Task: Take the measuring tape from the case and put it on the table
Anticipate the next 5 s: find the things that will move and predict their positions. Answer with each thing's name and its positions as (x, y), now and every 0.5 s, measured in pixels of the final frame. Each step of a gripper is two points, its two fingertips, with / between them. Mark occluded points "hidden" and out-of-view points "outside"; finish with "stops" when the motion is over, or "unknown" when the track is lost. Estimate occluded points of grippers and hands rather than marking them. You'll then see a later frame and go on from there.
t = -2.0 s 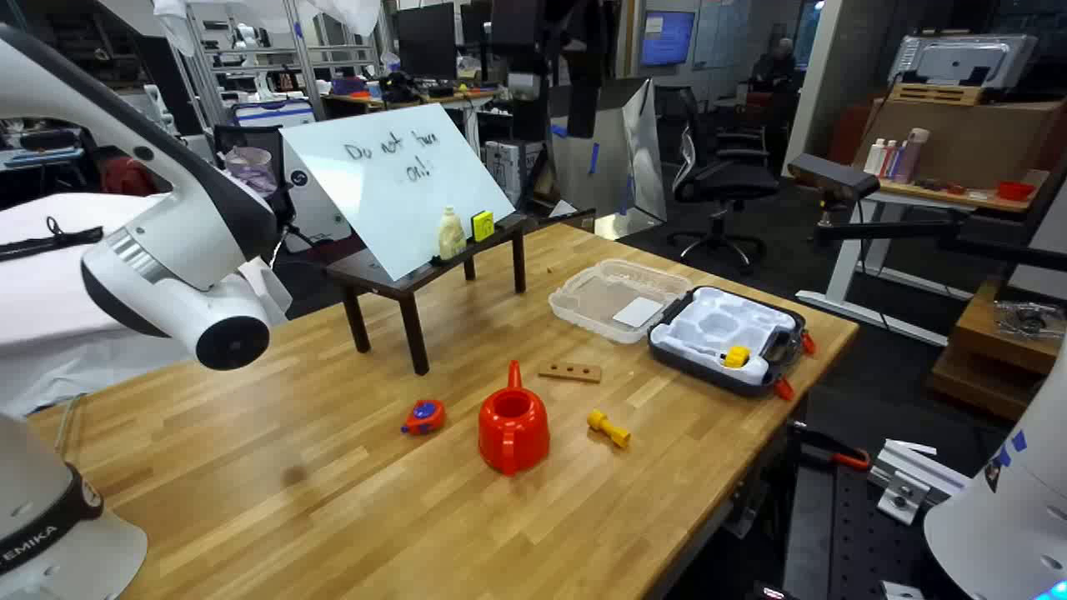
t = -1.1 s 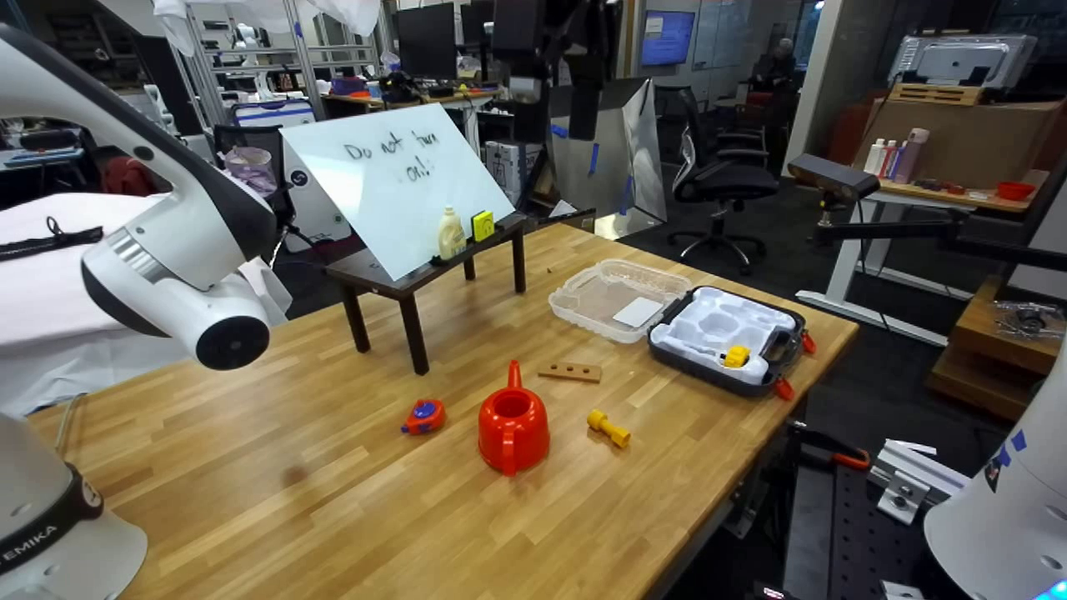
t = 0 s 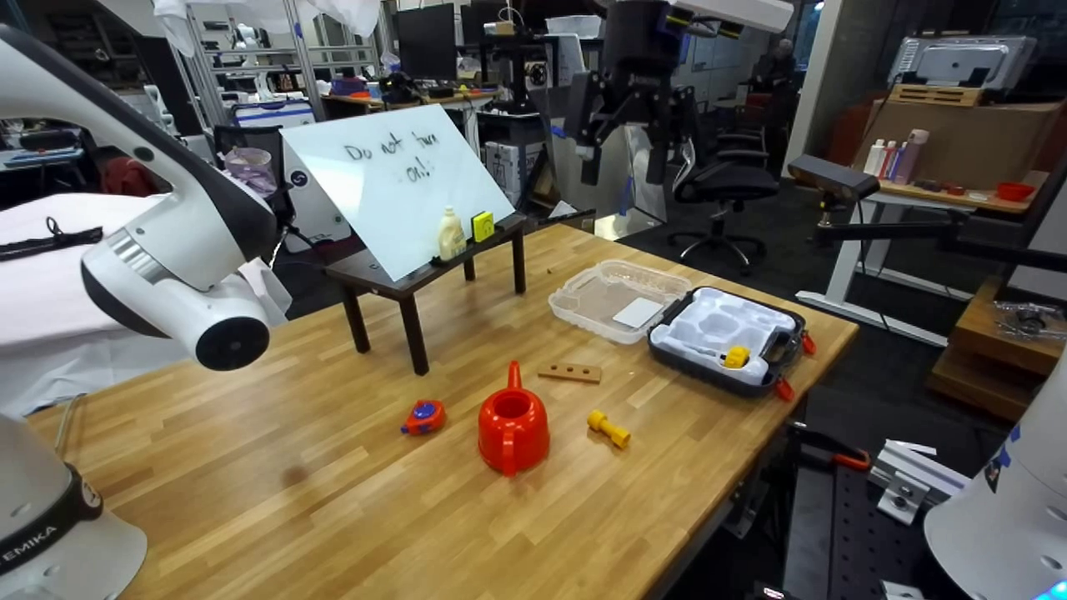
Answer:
gripper: (652, 182)/(594, 184) (721, 204)/(660, 209) (719, 204)/(658, 210) (721, 207)/(659, 211) (734, 232)/(671, 228) (752, 262)/(693, 256) (750, 261)/(691, 255) (750, 270)/(692, 264) (766, 309)/(711, 305) (766, 320)/(713, 317) (764, 321)/(711, 317)

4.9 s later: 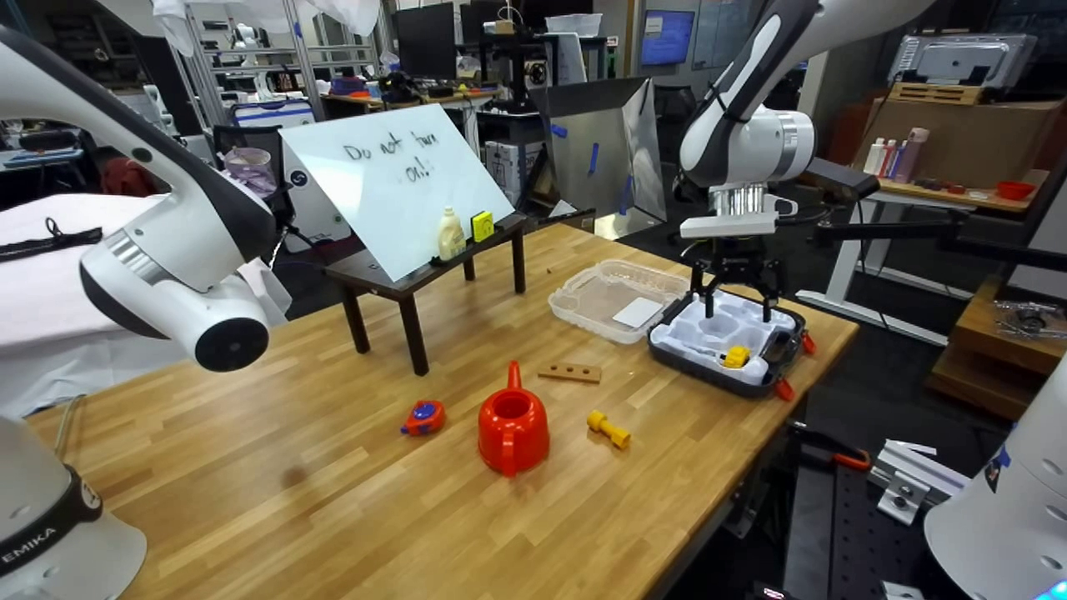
gripper: (765, 320)/(712, 317) (760, 330)/(709, 325) (760, 342)/(711, 336) (760, 346)/(712, 341) (761, 349)/(713, 344) (761, 352)/(713, 348) (761, 353)/(713, 349) (761, 353)/(713, 349) (762, 352)/(714, 349) (758, 351)/(711, 348) (749, 351)/(701, 348)

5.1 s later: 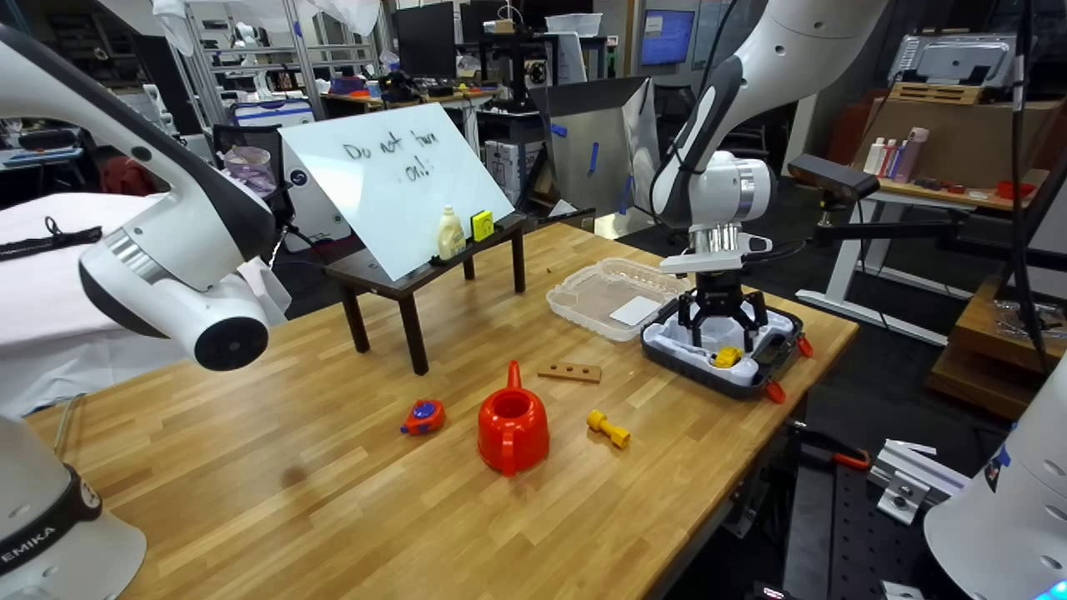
yellow measuring tape: (725, 357) (725, 357) (722, 357) (722, 355) (713, 334) (694, 317) (677, 352) (688, 391) (678, 402) stops
gripper: (748, 351)/(700, 349) (748, 355)/(706, 353) (735, 356)/(715, 355) (734, 353)/(718, 353) (727, 325)/(712, 324) (705, 311)/(687, 310) (687, 347)/(668, 349) (698, 383)/(680, 388) (686, 394)/(670, 399) (696, 388)/(668, 398) (731, 380)/(680, 396)

